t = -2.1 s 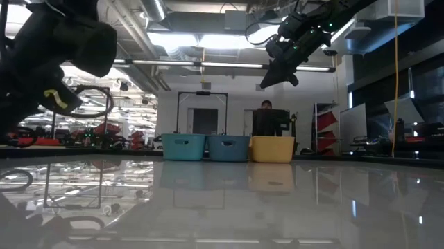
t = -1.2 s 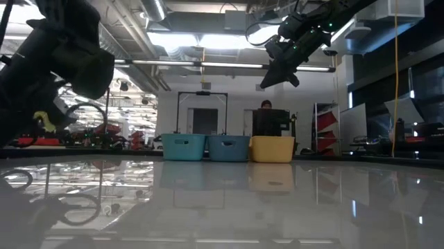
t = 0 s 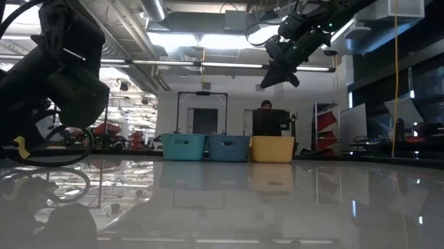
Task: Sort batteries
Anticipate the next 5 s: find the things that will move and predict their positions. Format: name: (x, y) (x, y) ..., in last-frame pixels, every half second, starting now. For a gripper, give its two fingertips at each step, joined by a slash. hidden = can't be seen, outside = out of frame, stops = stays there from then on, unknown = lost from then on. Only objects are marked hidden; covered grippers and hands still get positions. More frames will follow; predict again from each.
robot's left gripper: outside outside outside (11, 143)/outside (104, 128)/(100, 129) (205, 105)/(214, 100) (225, 120)/(234, 117) (223, 121)/(232, 118) (215, 99)/(222, 96) (189, 88)/(193, 83) (166, 91)/(166, 87)
robot's right gripper: (261, 86)/(261, 86) (261, 86)/(261, 86) (261, 86)/(261, 86) (261, 86)/(261, 86) (264, 89)/(264, 89) (264, 89)/(264, 89) (264, 89)/(264, 89) (263, 88)/(263, 88) (262, 88)/(262, 88) (257, 84)/(257, 84) (254, 81)/(254, 81)

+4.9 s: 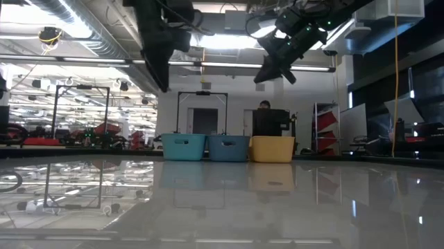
robot's left gripper: (164, 92)/(165, 88) (148, 78)/(151, 72) (111, 93)/(112, 87) (92, 101)/(90, 96) (75, 104)/(65, 100) (27, 117)/(13, 115) outside (11, 141)/outside outside outside outside

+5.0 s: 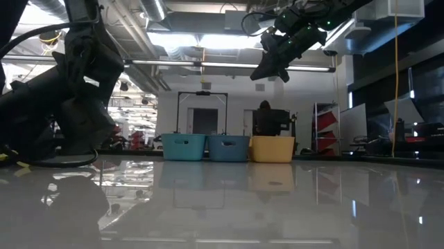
robot's left gripper: outside outside outside (27, 148)/(7, 150) (76, 113)/(72, 110) (96, 81)/(88, 70) (109, 69)/(98, 63) outside outside (151, 120)/outside (208, 130)/outside
robot's right gripper: (251, 78)/(251, 78) (252, 78)/(252, 78) (254, 80)/(254, 80) (255, 81)/(255, 81) (242, 65)/(242, 65) (269, 68)/(269, 68) outside outside outside outside outside

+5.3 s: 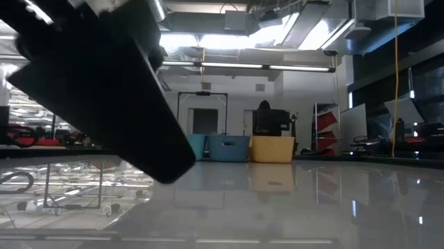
black and copper battery: hidden hidden hidden (157, 243) (229, 242) (220, 241) (221, 244) (203, 217) (212, 118) hidden hidden
robot's left gripper: (170, 163)/outside (130, 200)/outside outside outside (198, 228)/outside (251, 224)/outside outside (169, 248)/outside (190, 98)/(185, 98) (212, 102)/(213, 102) (223, 133)/(225, 133)
robot's right gripper: outside outside outside outside outside outside outside outside outside (310, 26)/(310, 26) (268, 44)/(268, 44)

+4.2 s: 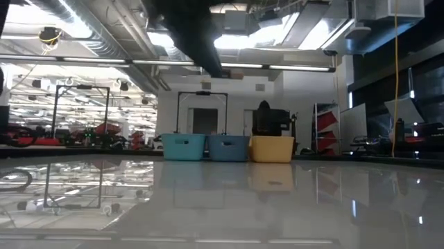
robot's left gripper: (218, 78)/(217, 78) (216, 113)/(217, 112) (223, 141)/(225, 141) (216, 144)/(221, 141) (206, 93)/(210, 88) (117, 59)/(114, 48) outside outside outside outside outside
robot's right gripper: outside (285, 25)/(285, 25) (266, 61)/(266, 61) (254, 57)/(254, 57) (249, 50)/(249, 50) (245, 50)/(245, 50) (239, 63)/(239, 63) (227, 66)/(227, 66) stops

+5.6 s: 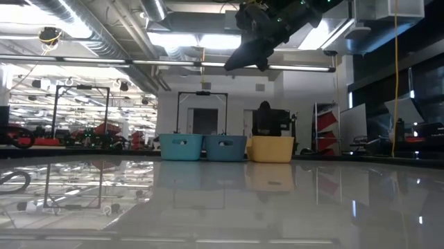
robot's left gripper: outside outside outside outside outside outside outside outside outside outside (58, 92)/(60, 90)
robot's right gripper: (227, 67)/(227, 67) (227, 67)/(227, 67) (227, 67)/(227, 67) (228, 68)/(228, 68) (232, 72)/(232, 72) (233, 73)/(233, 73) (233, 73)/(233, 73) (232, 73)/(232, 73) (232, 73)/(232, 73) (232, 73)/(232, 73) (247, 72)/(247, 72)

